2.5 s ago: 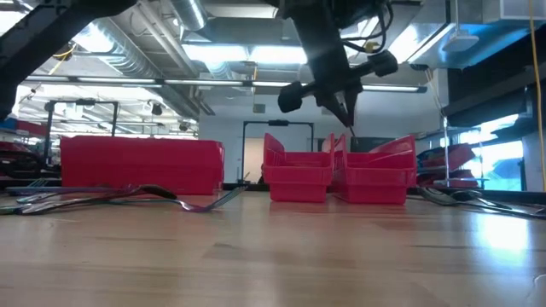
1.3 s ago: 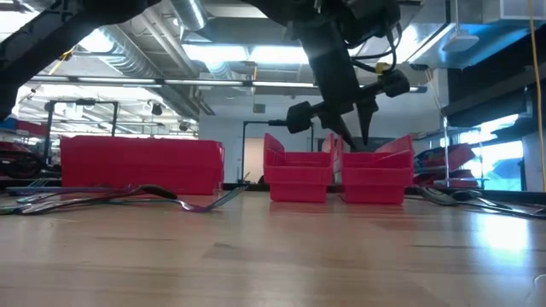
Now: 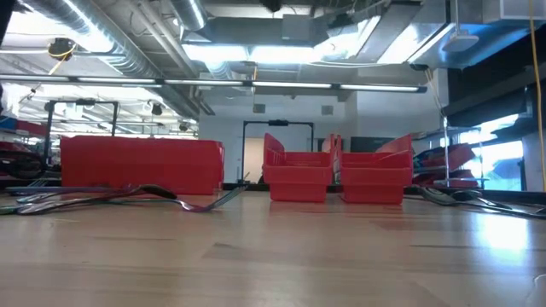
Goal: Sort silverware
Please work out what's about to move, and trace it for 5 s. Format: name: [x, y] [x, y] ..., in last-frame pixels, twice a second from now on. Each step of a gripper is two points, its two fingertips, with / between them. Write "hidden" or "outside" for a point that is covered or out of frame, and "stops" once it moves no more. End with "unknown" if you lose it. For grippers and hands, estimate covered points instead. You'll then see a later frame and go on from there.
iridescent fork: [164, 200] [164, 200] [164, 200] [164, 200] [164, 200] [164, 200] [151, 200] stops
robot's left gripper: [269, 14]/[271, 13] [193, 57]/[192, 54] [159, 125]/[156, 123] [158, 136]/[156, 135] [164, 136]/[162, 135] [166, 136]/[164, 135] [164, 138]/[162, 137] [164, 138]/[162, 137] [167, 137]/[165, 137] [168, 137]/[166, 136] [167, 144]/[165, 144]
robot's right gripper: outside [294, 21]/[309, 47] [245, 135]/[277, 164] [225, 172]/[259, 205] [230, 176]/[255, 200] [232, 179]/[248, 195] [206, 187]/[221, 206] [209, 195]/[226, 214] [217, 205]/[234, 223] [217, 208]/[235, 226] [226, 214]/[226, 214]

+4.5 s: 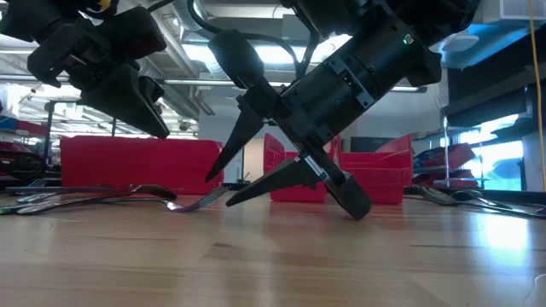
iridescent fork: [150, 200] [150, 200] [168, 193] [195, 180] [197, 177] stops
iridescent knife: [73, 202] [73, 202] [76, 192] [98, 185] [141, 209] [166, 223] stops
dark metal spoon: [101, 199] [101, 199] [133, 187] [193, 177] [223, 193] [241, 203] stops
robot's left gripper: [168, 137]/[166, 136] [167, 144]/[165, 144] [167, 150]/[165, 150] [168, 149]/[167, 149] [170, 149]/[168, 149] [178, 135]/[178, 133] [137, 149]/[150, 131] [129, 162]/[150, 132] [114, 184]/[134, 152] [133, 176]/[152, 142] [140, 164]/[149, 146]
robot's right gripper: [217, 208]/[235, 226] [226, 214]/[226, 214] [242, 225]/[242, 225] [286, 218]/[286, 218] stops

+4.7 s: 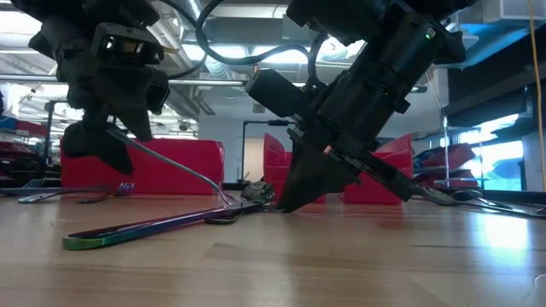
robot's left gripper: [132, 174]/[148, 145] [133, 161]/[140, 147] [137, 154]/[140, 145] [139, 156]/[144, 147] [136, 154]/[140, 145] [141, 159]/[146, 149] [125, 177]/[134, 158] [139, 177]/[150, 161] [151, 169]/[157, 162] [152, 168]/[156, 163] [163, 156]/[163, 156]
robot's right gripper: [285, 216]/[285, 216] [285, 216]/[285, 216] [285, 215]/[285, 215] [286, 214]/[286, 214] [285, 214]/[285, 214] [285, 214]/[285, 214] [285, 213]/[285, 213] [285, 213]/[285, 213] [284, 211]/[284, 211] [284, 211]/[285, 211] [277, 197]/[294, 205]

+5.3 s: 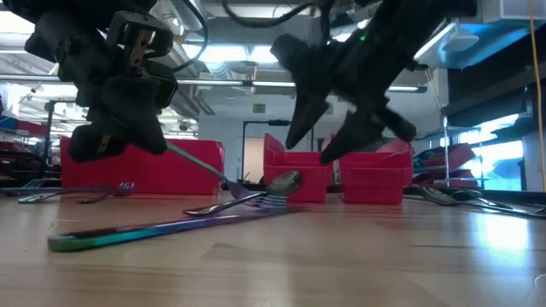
iridescent fork: [207, 168] [196, 173] [180, 147] [163, 121] [154, 108] [156, 116] [157, 124] [158, 129] hidden hidden hidden
dark metal spoon: [246, 198] [232, 202] stops
robot's left gripper: [163, 157]/[163, 156] [158, 169]/[158, 169] [160, 137]/[160, 137] [140, 104]/[140, 104] [150, 90]/[150, 90] [158, 101]/[158, 101] [151, 124]/[151, 124] [135, 132]/[135, 132] [139, 140]/[139, 140] [142, 140]/[143, 140] [126, 147]/[135, 141]
robot's right gripper: [290, 147]/[320, 161] [289, 132]/[323, 149] [289, 132]/[323, 149] [289, 131]/[322, 147] [286, 132]/[317, 147] [286, 142]/[314, 154] [288, 144]/[316, 155] stops

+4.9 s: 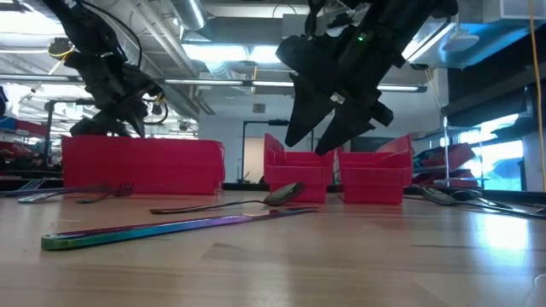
robot's left gripper: [130, 147]/[138, 142] [125, 135]/[136, 129] [163, 70]/[166, 60] [163, 19]/[161, 5] [168, 11]/outside [124, 89]/[90, 62] [183, 56]/[176, 23] [213, 71]/[218, 33] [184, 87]/[186, 47] [179, 100]/[181, 63] [173, 113]/[176, 79]
robot's right gripper: [290, 146]/[317, 154] [290, 147]/[316, 156] [293, 149]/[319, 156] [276, 139]/[301, 151] [260, 124]/[278, 134] [253, 104]/[258, 122] [305, 112]/[272, 126] [296, 212]/[272, 197] [292, 224]/[269, 215] [296, 238]/[273, 229] [297, 240]/[282, 235]

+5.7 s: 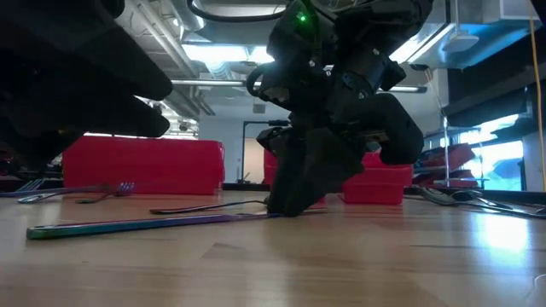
iridescent knife: [176, 222] [172, 222] [170, 222] [165, 223] [156, 226] stops
robot's left gripper: [169, 124]/[171, 92] [165, 131]/[169, 102] [169, 137]/[174, 109] [166, 139]/[171, 110] [166, 139]/[171, 110] [164, 136]/[168, 106] [105, 120]/[100, 87] [97, 129]/[92, 96] [97, 129]/[92, 96] [97, 131]/[92, 99] [94, 142]/[90, 112]
robot's right gripper: [295, 240]/[283, 236] [298, 243]/[284, 237] [296, 246]/[282, 237] [285, 227]/[269, 222] [285, 221]/[253, 212] [232, 146]/[205, 147] [242, 219]/[209, 212] [223, 230]/[196, 219] [215, 235]/[201, 229] [210, 235]/[203, 231] [208, 234]/[205, 232]

